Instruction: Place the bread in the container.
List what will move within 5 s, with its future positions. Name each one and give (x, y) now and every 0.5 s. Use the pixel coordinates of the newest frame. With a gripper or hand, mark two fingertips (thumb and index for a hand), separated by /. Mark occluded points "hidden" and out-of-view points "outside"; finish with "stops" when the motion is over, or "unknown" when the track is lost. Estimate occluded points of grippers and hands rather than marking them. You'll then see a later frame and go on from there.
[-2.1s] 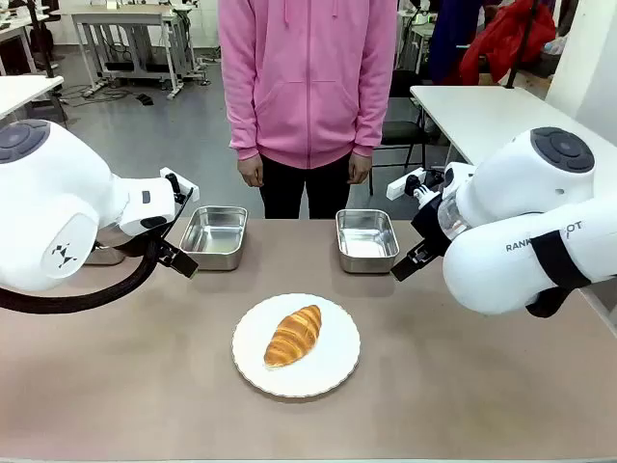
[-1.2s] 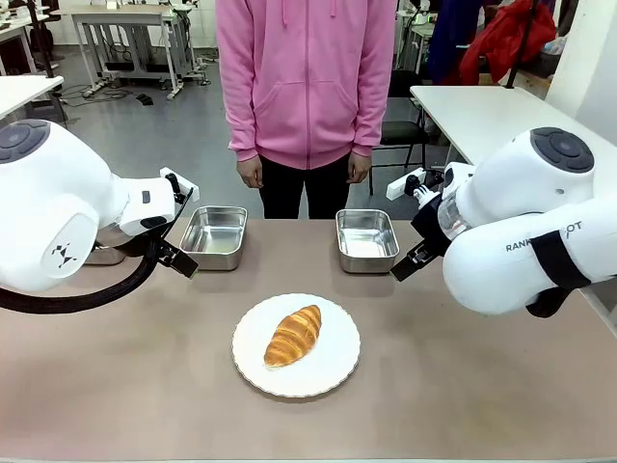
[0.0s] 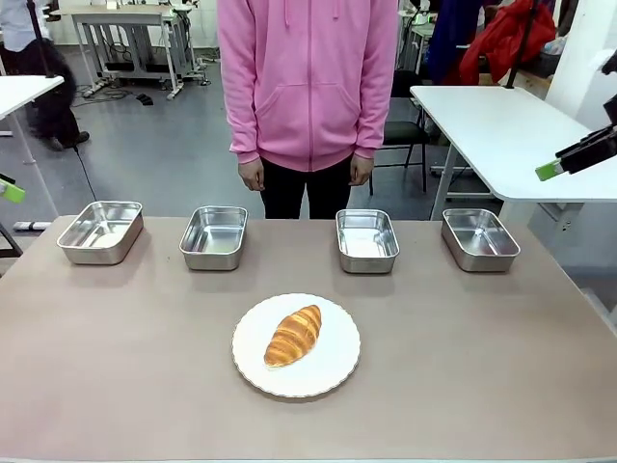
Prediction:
robot's left gripper: (28, 200)/(21, 187) (30, 201)/(22, 188) (9, 180)/(8, 170) outside outside outside stops
robot's right gripper: (556, 161)/(537, 173) (550, 161)/(530, 175) (556, 158)/(536, 171) (571, 145)/(550, 155) (576, 133)/(555, 142) stops

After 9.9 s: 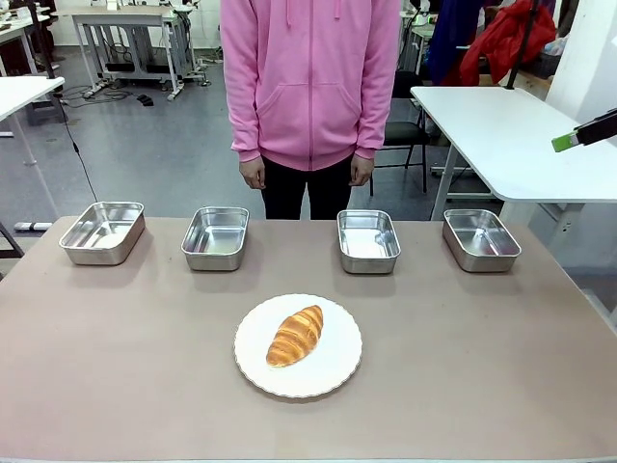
hand on the left: (263, 186)/(258, 188) (264, 187)/(259, 189) (264, 187)/(259, 189) (263, 186)/(258, 188) (263, 186)/(258, 188) (263, 186)/(258, 188) (263, 186)/(258, 188) (267, 184)/(263, 186) (278, 182)/(273, 184) (285, 184)/(281, 186) (272, 183)/(267, 185)
hand on the right: (351, 184)/(356, 186) (352, 183)/(357, 185) (351, 183)/(356, 185) (351, 183)/(356, 185) (351, 183)/(356, 185) (351, 183)/(356, 185) (355, 186)/(362, 191) (360, 192)/(369, 203) (356, 196)/(362, 210) stops

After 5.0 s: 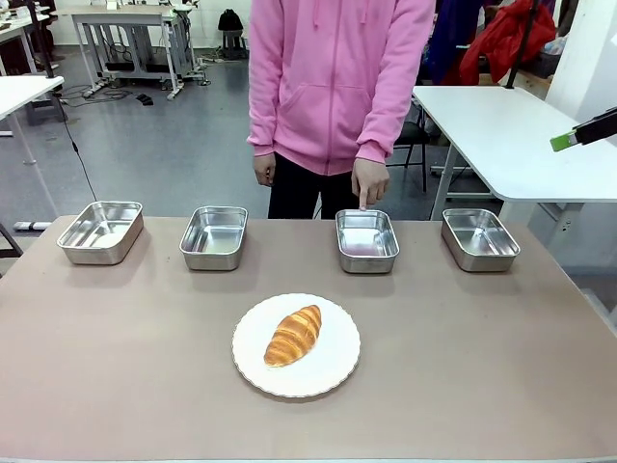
hand on the left: (272, 183)/(267, 185) (261, 186)/(257, 188) (251, 189)/(246, 191) stops
robot's right gripper: (573, 136)/(552, 144) (530, 123)/(500, 131) (440, 175)/(396, 185) (386, 247)/(335, 245) (392, 234)/(341, 234) (348, 285)/(296, 274) (323, 322)/(276, 301) (321, 346)/(277, 324) (319, 349)/(276, 327) (309, 351)/(279, 335) (305, 347)/(283, 336)

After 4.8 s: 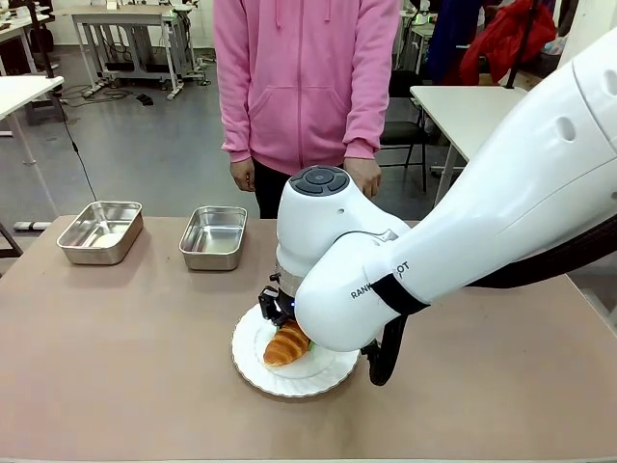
croissant: (292, 336) (290, 334) (312, 285) (354, 230) (375, 213) (374, 218) (374, 228) (374, 237) (361, 244) stops
hand on the right: (349, 191)/(362, 209) (349, 191)/(362, 209) (349, 191)/(362, 209) (348, 191)/(362, 209) (348, 191)/(362, 209) (348, 191)/(362, 209) (348, 191)/(361, 209) (347, 190)/(361, 209) (347, 190)/(361, 209) (347, 187)/(358, 201) (349, 182)/(356, 189)
robot's right gripper: (309, 350)/(280, 335) (302, 346)/(284, 337) (318, 298)/(298, 290) (358, 233)/(337, 229) (382, 216)/(365, 215) (376, 225)/(360, 225) (386, 217)/(349, 216) stops

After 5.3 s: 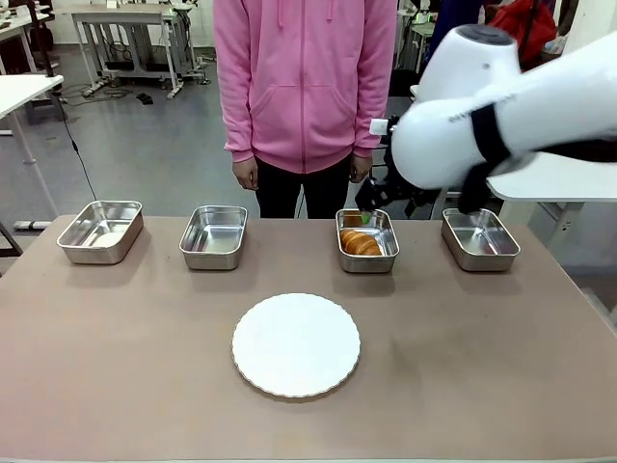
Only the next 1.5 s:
robot's right gripper: (407, 219)/(366, 222) (436, 248)/(395, 260) (442, 257)/(402, 270) (441, 257)/(401, 270)

